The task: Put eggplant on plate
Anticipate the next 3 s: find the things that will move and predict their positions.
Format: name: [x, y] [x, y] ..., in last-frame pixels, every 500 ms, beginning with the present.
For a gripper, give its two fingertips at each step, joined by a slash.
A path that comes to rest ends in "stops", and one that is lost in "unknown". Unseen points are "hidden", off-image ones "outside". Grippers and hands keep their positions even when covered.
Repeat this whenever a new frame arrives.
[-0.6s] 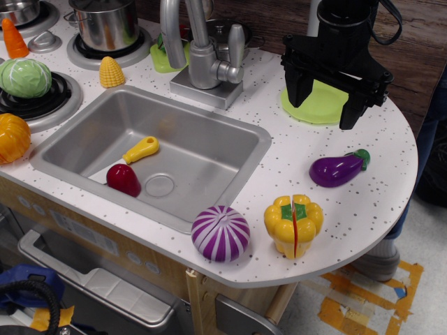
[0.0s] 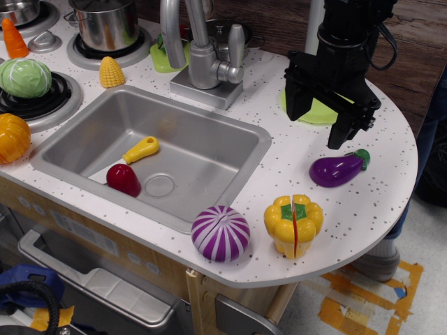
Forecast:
purple toy eggplant: [339, 169] [339, 169] [339, 169] [337, 169] [335, 169] [329, 139] [323, 109]
black robot gripper: [293, 119]/[333, 148] [304, 141]/[335, 173] [311, 156]/[340, 186] [310, 159]/[337, 187] [308, 162]/[333, 188] [303, 134]/[325, 158] [298, 104]/[318, 129]

